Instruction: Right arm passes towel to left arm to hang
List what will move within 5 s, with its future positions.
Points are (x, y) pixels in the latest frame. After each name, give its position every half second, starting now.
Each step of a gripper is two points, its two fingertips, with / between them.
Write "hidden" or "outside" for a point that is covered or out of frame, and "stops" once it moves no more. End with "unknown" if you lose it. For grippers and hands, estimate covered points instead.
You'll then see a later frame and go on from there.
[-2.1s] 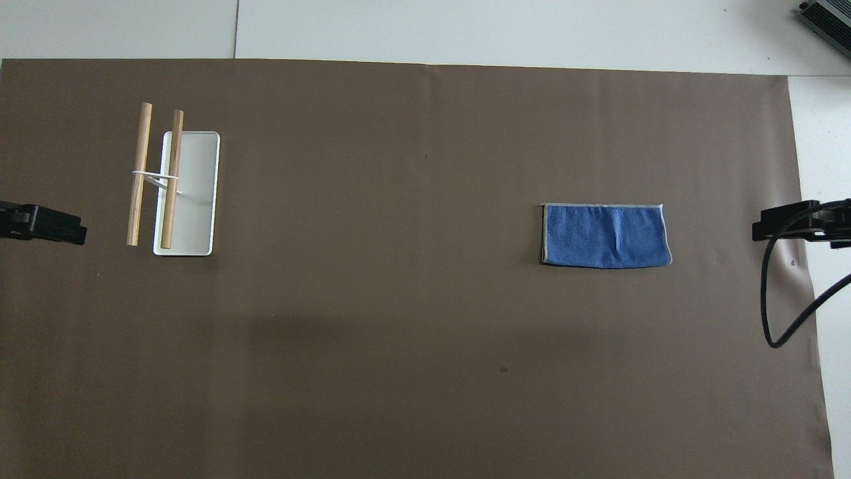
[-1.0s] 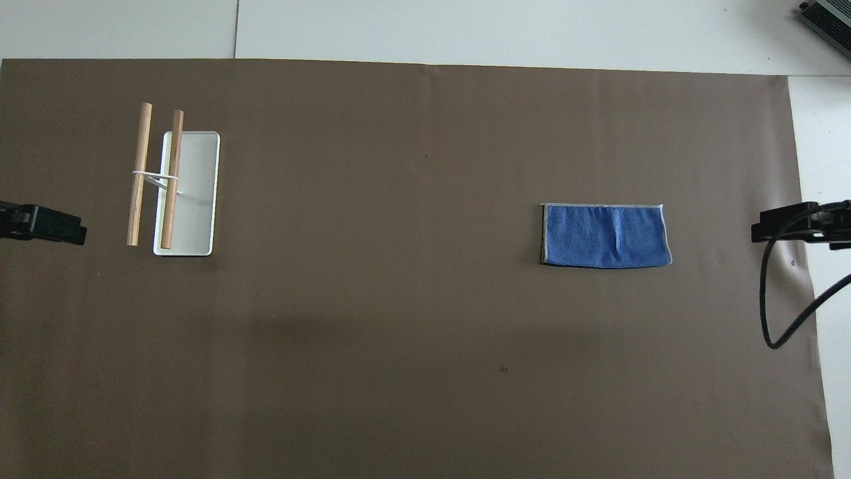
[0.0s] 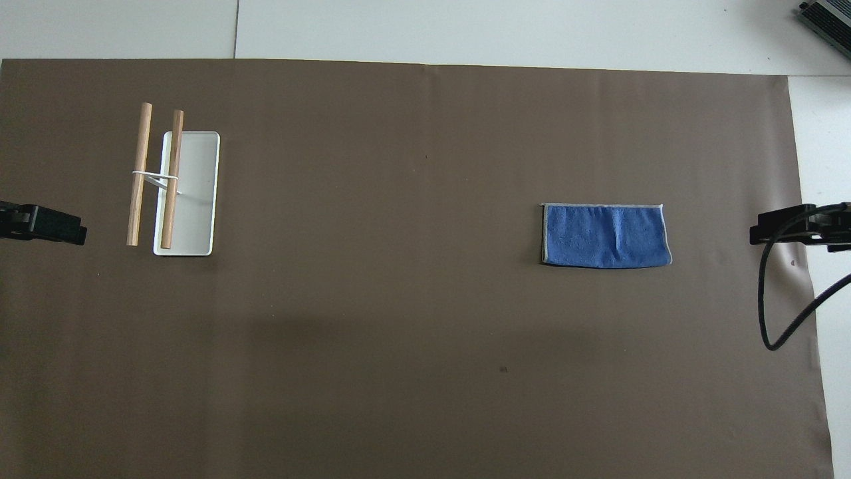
blue towel: (606, 236) (606, 236) (606, 236) (606, 236) (606, 236) (606, 235) (602, 231) (589, 218) (544, 191) (458, 182) (383, 187)
robot's left gripper: (74, 234)/outside (74, 234)/outside (74, 234)/outside (74, 234)/outside (74, 234)/outside (74, 234)/outside (74, 234)/outside (74, 234)/outside (73, 234)/outside (90, 223)/(20, 218) (155, 193)/(107, 225)
robot's right gripper: (829, 243)/(756, 236) (827, 245)/(754, 237) (762, 218)/(698, 214) (691, 213)/(638, 212) (643, 228)/(597, 231) (637, 235)/(594, 239) (622, 235)/(606, 236) (606, 221)/(604, 221) (554, 189)/(552, 189) (459, 187)/(457, 186) (391, 183)/(389, 182)

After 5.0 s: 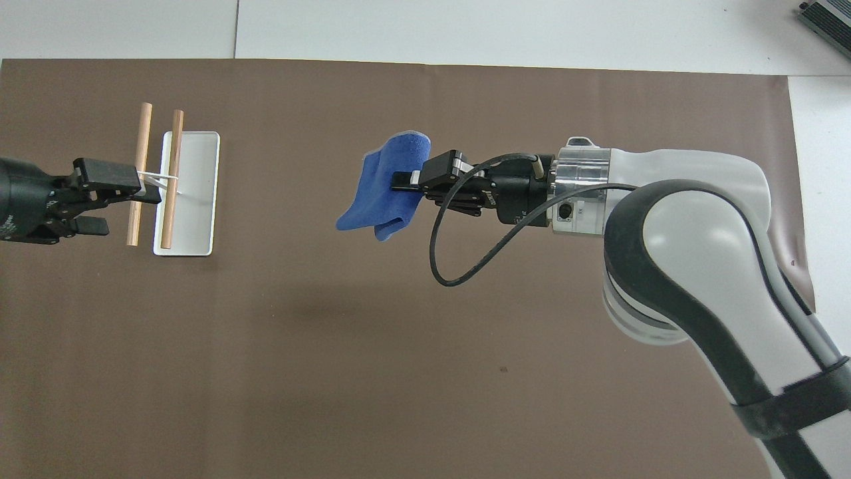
blue towel: (386, 186) (340, 194) (332, 196) (333, 197) (335, 197) (340, 198) (338, 198) (324, 205) (290, 220) (241, 231) (196, 200)
robot's left gripper: (153, 194)/(104, 224) (210, 157)/(189, 221) (231, 145)/(239, 218) (275, 176)/(285, 247) (303, 197)/(311, 259) (309, 217)/(311, 229) (301, 218)/(302, 220) (281, 210)/(281, 212) (258, 213)/(258, 214) (201, 205)/(200, 206) (164, 170)/(163, 171)
robot's right gripper: (393, 183)/(392, 182) (349, 187)/(348, 186) (339, 191)/(338, 190) (339, 191)/(338, 189) (340, 192)/(339, 190) (340, 192)/(339, 191) (342, 191)/(341, 189) (394, 191)/(370, 174) (502, 171)/(455, 171) (593, 172)/(541, 178) (672, 193)/(612, 191)

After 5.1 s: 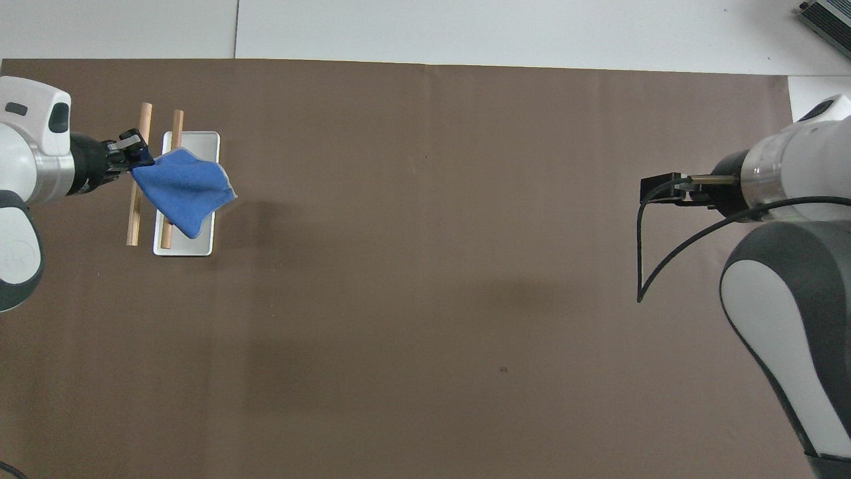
blue towel: (185, 189) (170, 180) (148, 172) (134, 167) (145, 172) (161, 178) stops
robot's left gripper: (148, 159)/(146, 159) (120, 143)/(120, 144) (84, 132)/(83, 133) (54, 138)/(54, 139) (48, 142)/(48, 144) (41, 124)/(37, 170) (44, 121)/(36, 178) (106, 146)/(83, 202) (188, 182)/(150, 228) (172, 228)/(113, 228) (130, 242)/(68, 223)
robot's right gripper: (704, 200)/(641, 195) (810, 219)/(739, 208) (845, 239)/(771, 227) (844, 247)/(769, 236) (840, 247)/(766, 237) (838, 248)/(764, 238) (832, 251)/(759, 242) (832, 251)/(759, 241) (837, 239)/(763, 227) (830, 238)/(756, 226) (830, 236)/(755, 228)

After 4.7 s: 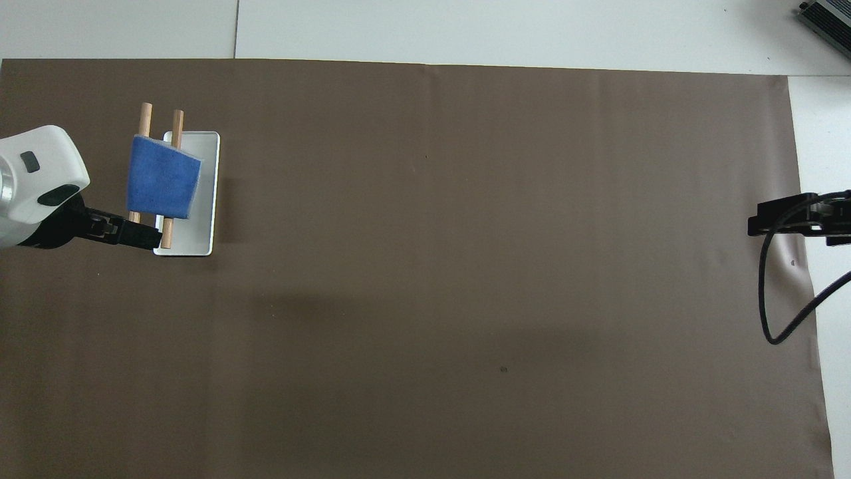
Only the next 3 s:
robot's left gripper: (153, 238)/(93, 224) (119, 240)/(55, 221) (95, 220)/(22, 211) (96, 222)/(20, 224) (77, 226)/outside (79, 236)/(0, 240) (77, 230)/outside

